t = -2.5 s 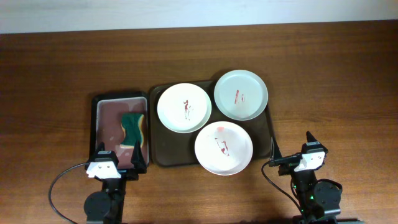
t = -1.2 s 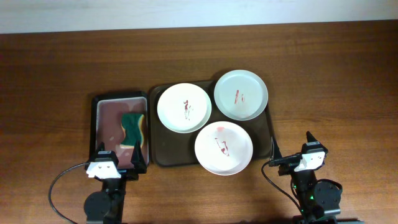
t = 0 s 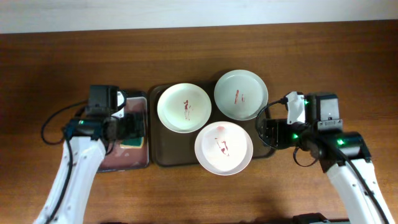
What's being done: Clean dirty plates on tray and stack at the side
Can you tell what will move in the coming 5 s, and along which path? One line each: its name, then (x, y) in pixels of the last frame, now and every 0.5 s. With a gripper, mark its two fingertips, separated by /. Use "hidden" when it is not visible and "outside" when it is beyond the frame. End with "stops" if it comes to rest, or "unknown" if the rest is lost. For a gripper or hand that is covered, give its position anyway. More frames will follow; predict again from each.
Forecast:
pale pink plate: (224, 148) (224, 148) (224, 148) (224, 148) (219, 149) (217, 149) stops
green and yellow sponge: (132, 130) (132, 130) (134, 131) (134, 131) (140, 132) (157, 132) (197, 137) (219, 140) (210, 143) (226, 146) (210, 138)
robot's left gripper: (109, 128)/(140, 124) (126, 131)/(140, 128) (134, 130)/(134, 130) (134, 131)/(134, 131) (133, 136)/(133, 136) (147, 130)/(147, 130) (200, 125)/(200, 125) (222, 142)/(222, 142) (206, 141)/(206, 141) (225, 145)/(225, 145) (208, 137)/(208, 137)
robot's right gripper: (258, 129)/(287, 127) (257, 129)/(284, 127) (251, 139)/(271, 139) (248, 151)/(252, 151) (244, 150)/(245, 150) (241, 145)/(248, 146) (244, 146)/(245, 146) stops

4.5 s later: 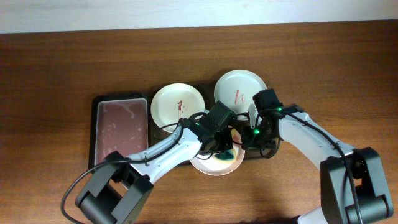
pale pink plate: (216, 149) (216, 148) (216, 148) (216, 147) (217, 146) (218, 146) (220, 139) (221, 128) (222, 117) (218, 107) (242, 105)
green and yellow sponge: (226, 146) (210, 138) (225, 144) (216, 139) (203, 135) (187, 131) (171, 130) (154, 129) (137, 129) (130, 129) (130, 129)
robot's left gripper: (225, 145)/(225, 145) (208, 137)/(208, 137) (223, 143)/(223, 143) (201, 132)/(201, 132) (207, 143)/(207, 143) (198, 136)/(198, 136) (149, 120)/(149, 120) (132, 129)/(132, 129) (129, 127)/(129, 127) stops
robot's right gripper: (243, 147)/(243, 147) (243, 147)/(245, 147) (242, 147)/(245, 148) (242, 150)/(245, 151) (242, 149)/(247, 151) (243, 146)/(250, 148) (241, 149)/(241, 149) (247, 129)/(247, 129) (251, 111)/(251, 111) (242, 103)/(242, 103) (259, 103)/(259, 103)

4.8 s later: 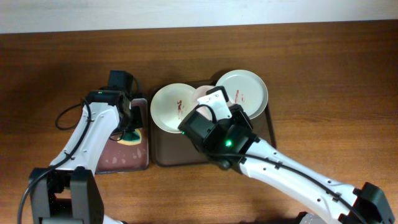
pale pink plate: (215, 106) (283, 104) (307, 111) (305, 116) stops
cream plate: (178, 108) (178, 108) (178, 108) (178, 108) (178, 108) (178, 108) (190, 123) (191, 128) (188, 128) (186, 128) (184, 129)
green and yellow sponge: (130, 129) (130, 129) (130, 129) (130, 129) (130, 129) (130, 129) (130, 129) (131, 129) (132, 129) (155, 124) (179, 121)
robot's left gripper: (129, 127)/(129, 127) (129, 126)/(129, 126) (129, 126)/(129, 126) (129, 126)/(129, 126) (129, 127)/(129, 127) (129, 127)/(129, 127) (129, 127)/(129, 127) (129, 126)/(129, 126) (130, 127)/(130, 127) (142, 123)/(142, 123) (181, 122)/(181, 122)
robot's right gripper: (238, 106)/(238, 106) (322, 110)/(322, 110) (334, 124)/(334, 124) (309, 122)/(324, 132) (216, 102)/(240, 101) (194, 117)/(210, 120) (214, 142)/(219, 143) (223, 127)/(226, 127) (215, 129)/(215, 129) (209, 130)/(212, 131) (209, 130)/(212, 131)

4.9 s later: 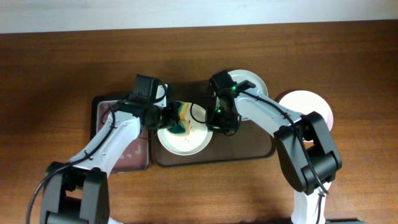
cream plate: (185, 129) (183, 129) (183, 130) (183, 130) (183, 131) (183, 132) (183, 132) (185, 132) (194, 130) (196, 135) (195, 137)
green and yellow sponge: (178, 119) (181, 126) (185, 128) (182, 126) (173, 127) (170, 129) (157, 127) (139, 127) (135, 129) (134, 129) (133, 123)
robot's left gripper: (178, 118)/(178, 118) (194, 127)/(194, 127) (173, 127)/(173, 127) (190, 124)/(190, 124) (171, 123)/(171, 123) (185, 129)/(185, 129) (162, 122)/(162, 122) (137, 132)/(137, 132) (122, 129)/(138, 127) (122, 131)/(140, 127) (129, 122)/(136, 121)
robot's right gripper: (209, 130)/(212, 131) (209, 130)/(212, 131) (209, 133)/(213, 133) (209, 133)/(214, 133) (209, 133)/(214, 134) (210, 133)/(214, 134) (210, 135)/(219, 136) (211, 136)/(212, 136) (218, 130)/(218, 130) (223, 134)/(223, 134) (222, 138)/(222, 138)

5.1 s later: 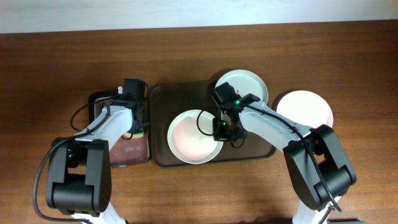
cream plate: (195, 137) (195, 137) (195, 137) (210, 120) (211, 106) (203, 95) (261, 87) (291, 88) (253, 92) (227, 91) (243, 96)
green and yellow sponge: (133, 122) (132, 128) (132, 134) stops
robot's left gripper: (132, 121)/(132, 121) (123, 136)/(138, 135) (123, 129)/(145, 126) (124, 133)/(149, 129) stops
robot's right gripper: (222, 138)/(222, 138) (220, 140)/(225, 140) (217, 139)/(227, 139) (231, 119)/(231, 119) (226, 94)/(226, 94) (222, 88)/(222, 88) (283, 85)/(283, 85) (327, 115)/(327, 115) (271, 94)/(271, 94) (243, 88)/(243, 88) (252, 88)/(252, 88)

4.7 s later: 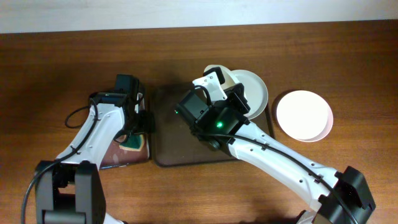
cream plate: (223, 89) (256, 100) (290, 111) (303, 115) stops
pale blue plate: (241, 95) (241, 95) (241, 95) (241, 95) (217, 113) (201, 125) (202, 121) stops
green and yellow sponge: (132, 134) (132, 134) (132, 134) (132, 134) (132, 134) (132, 134) (132, 134) (132, 134) (134, 134) (128, 120) (111, 99)
robot's left gripper: (123, 132)/(150, 128) (123, 132)/(150, 127) (123, 132)/(150, 127) (123, 132)/(150, 127) (123, 132)/(150, 127) (123, 132)/(150, 127) (123, 132)/(150, 127) (114, 131)/(137, 122) (126, 138)/(140, 134) (128, 120)/(128, 120) (110, 102)/(110, 102)
robot's right gripper: (242, 86)/(242, 86) (295, 93)/(295, 93) (333, 128)/(334, 129) (261, 108)/(277, 115) (241, 122)/(242, 122) (223, 107)/(233, 109) (228, 122)/(228, 122) stops

